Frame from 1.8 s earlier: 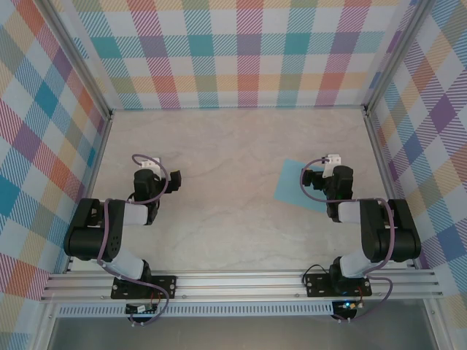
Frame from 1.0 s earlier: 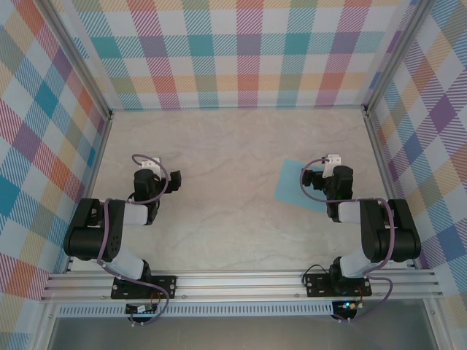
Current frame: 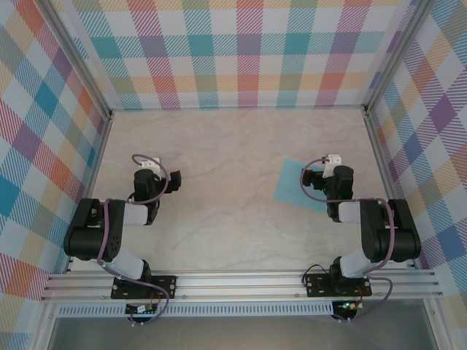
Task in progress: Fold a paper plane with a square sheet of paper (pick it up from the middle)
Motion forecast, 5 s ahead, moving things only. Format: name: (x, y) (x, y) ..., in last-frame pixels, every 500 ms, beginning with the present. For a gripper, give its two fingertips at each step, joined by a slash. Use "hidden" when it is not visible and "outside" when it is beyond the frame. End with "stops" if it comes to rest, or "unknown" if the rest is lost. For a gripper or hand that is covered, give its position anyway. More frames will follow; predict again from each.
light blue square paper sheet: (304, 184) (304, 184) (304, 184) (304, 184) (304, 184) (301, 185) (293, 187) (281, 193) (275, 197) (266, 204) (261, 208)
robot's left gripper: (151, 172)/(175, 171) (151, 172)/(175, 171) (141, 161)/(166, 157) (148, 185)/(169, 173) (171, 198)/(190, 188) (173, 203)/(192, 194) (170, 203)/(190, 194) (171, 205)/(190, 196) (175, 206)/(193, 197) (174, 208)/(193, 198) (167, 214)/(187, 204)
robot's right gripper: (307, 168)/(331, 167) (306, 168)/(330, 167) (315, 155)/(339, 161) (296, 176)/(312, 188) (284, 176)/(302, 187) (274, 175)/(293, 183) (261, 188)/(281, 193) (250, 198)/(272, 198) (248, 193)/(269, 194) (235, 203)/(256, 205) (238, 200)/(260, 202)

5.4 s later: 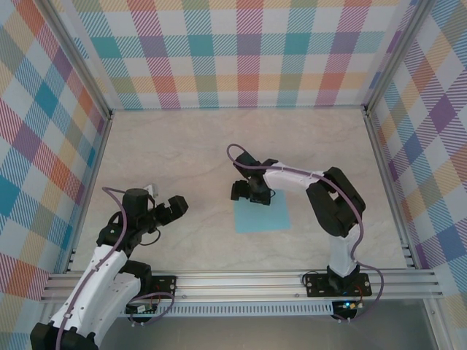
light blue square paper sheet: (260, 208) (256, 211) (252, 214) stops
robot's left gripper: (165, 214)/(185, 203) (167, 213)/(186, 204) (170, 212)/(190, 202) (170, 216)/(190, 205) (173, 217)/(193, 207) (174, 209)/(194, 200) (168, 202)/(189, 192) (176, 200)/(195, 190) (179, 201)/(198, 191) stops
robot's right gripper: (236, 199)/(257, 202) (229, 203)/(250, 207) (228, 200)/(251, 199) (242, 208)/(266, 206) (241, 207)/(266, 205) (235, 207)/(260, 206) (237, 205)/(262, 205) (239, 207)/(265, 206) (238, 207)/(264, 207) (238, 211)/(263, 212) (238, 211)/(262, 211)

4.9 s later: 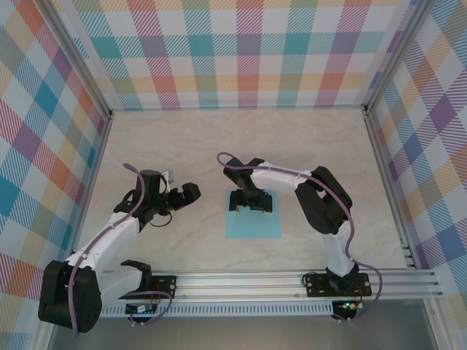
robot's left gripper: (181, 202)/(199, 193) (181, 202)/(199, 193) (181, 203)/(199, 193) (181, 203)/(199, 193) (184, 204)/(203, 195) (192, 209)/(211, 202) (191, 207)/(210, 199) (191, 202)/(210, 196) (205, 210)/(225, 206) (214, 208)/(230, 205) (219, 208)/(235, 205)
robot's right gripper: (238, 211)/(262, 212) (240, 211)/(259, 211) (242, 211)/(255, 210) (242, 206)/(254, 205) (237, 209)/(262, 208) (242, 210)/(261, 210) (246, 206)/(256, 206) (238, 197)/(248, 200) (250, 206)/(265, 211) (262, 211)/(278, 215) (263, 209)/(278, 215)

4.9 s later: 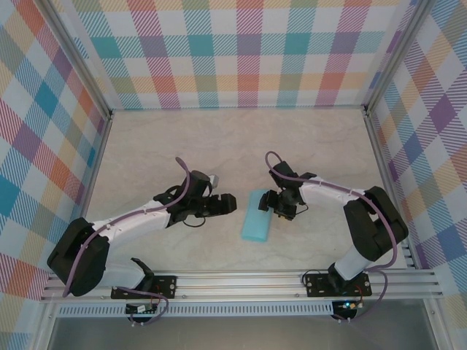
robot's left gripper: (219, 208)/(235, 205) (218, 208)/(235, 205) (218, 208)/(235, 206) (218, 209)/(235, 206) (219, 210)/(236, 207) (220, 208)/(236, 206) (222, 208)/(235, 206) (243, 209)/(243, 209) (248, 215)/(248, 215) stops
robot's right gripper: (263, 209)/(279, 215) (262, 211)/(277, 216) (262, 211)/(277, 216) (261, 211)/(277, 216) (261, 211)/(277, 216) (261, 210)/(278, 216) (261, 211)/(278, 216) (261, 211)/(278, 216) (261, 211)/(278, 216) (260, 211)/(278, 216) (263, 204)/(271, 207)

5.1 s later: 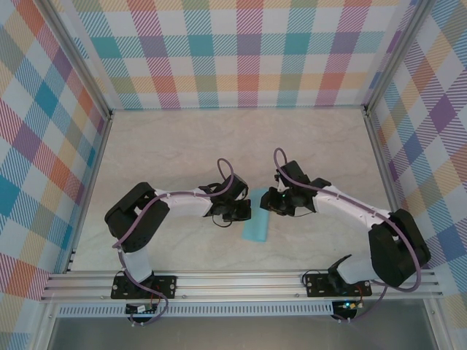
robot's right gripper: (262, 206)/(267, 208) (259, 213)/(263, 215) (262, 218)/(266, 220) (261, 216)/(267, 218) (262, 225)/(267, 228) (260, 223)/(265, 225) (261, 229)/(266, 232) (260, 235)/(265, 237) (259, 234)/(265, 237) (261, 237)/(267, 240) (262, 221)/(267, 224)

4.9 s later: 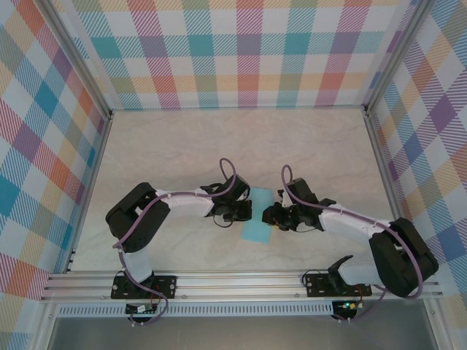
robot's right gripper: (262, 221)/(267, 223) (263, 224)/(268, 226) (261, 215)/(266, 218) (260, 209)/(266, 212) (262, 210)/(267, 213) (260, 202)/(265, 205) (261, 200)/(266, 203) (262, 198)/(267, 202) (263, 190)/(269, 194) stops

